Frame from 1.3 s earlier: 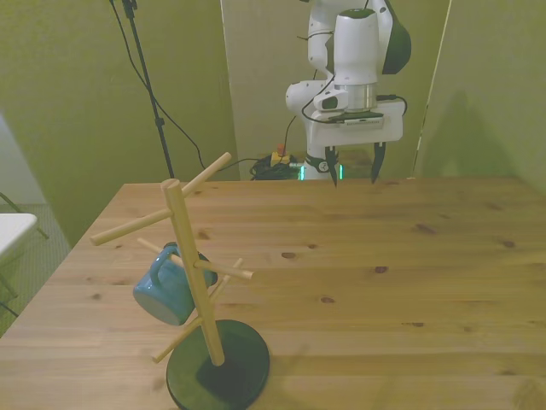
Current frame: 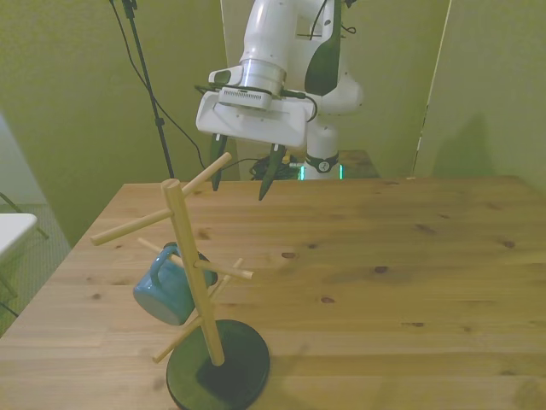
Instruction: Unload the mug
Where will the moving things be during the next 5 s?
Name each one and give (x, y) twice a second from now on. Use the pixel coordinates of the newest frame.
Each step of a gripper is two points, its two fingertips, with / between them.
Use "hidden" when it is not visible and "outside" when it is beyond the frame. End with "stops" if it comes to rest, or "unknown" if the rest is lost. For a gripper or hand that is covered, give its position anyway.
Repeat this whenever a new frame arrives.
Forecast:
blue mug: (174, 285) (174, 285) (174, 285) (174, 285) (172, 286) (170, 285) (163, 275) (152, 259) (141, 242) (219, 213) (295, 223)
gripper: (219, 187)/(260, 196) (160, 215)/(200, 229) (143, 243)/(183, 260) (129, 260)/(167, 279) (125, 264)/(159, 282) (134, 269)/(154, 280) (147, 273)/(151, 275) (151, 264)/(151, 264) (137, 240)/(137, 240) (186, 219)/(186, 219) (289, 204)/(289, 204)

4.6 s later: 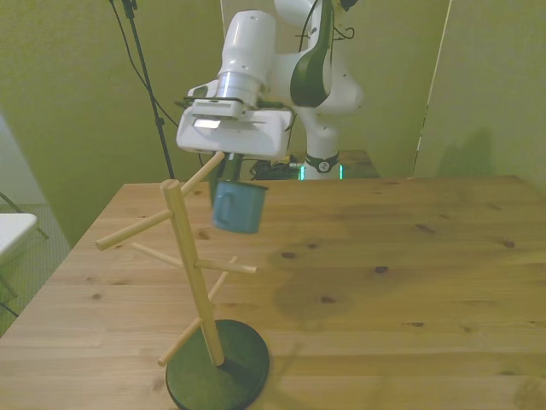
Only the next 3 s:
blue mug: (239, 207) (309, 227) (330, 257) (333, 269) stops
gripper: (214, 209)/(214, 209) (296, 217)/(296, 217) (310, 262)/(310, 262) (313, 270)/(313, 270) (312, 273)/(312, 273) (311, 273)/(311, 273) (302, 266)/(315, 267)

